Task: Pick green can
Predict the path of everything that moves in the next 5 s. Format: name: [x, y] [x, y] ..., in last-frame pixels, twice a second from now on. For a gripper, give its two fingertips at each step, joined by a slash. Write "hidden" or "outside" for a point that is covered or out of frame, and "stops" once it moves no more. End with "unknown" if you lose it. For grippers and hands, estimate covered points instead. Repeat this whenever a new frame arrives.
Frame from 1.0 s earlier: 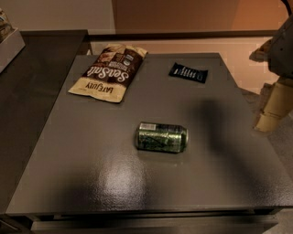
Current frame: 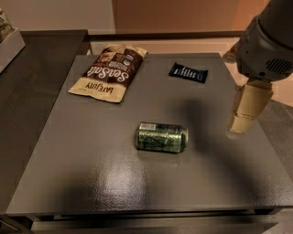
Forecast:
green can: [162, 138] [162, 138] [162, 138] [162, 138] [162, 138] [162, 138] [162, 138] [162, 137] [163, 136] [165, 128] [166, 115]
robot gripper: [233, 136]/[225, 58] [211, 148]/[202, 70] [190, 163]/[184, 86] [179, 172]/[174, 98] [172, 174]/[169, 103] [167, 173]/[165, 107] [166, 167]/[166, 111] [166, 160]/[166, 117] [168, 151]/[168, 124] [170, 144]/[171, 117] [173, 130]/[173, 104]

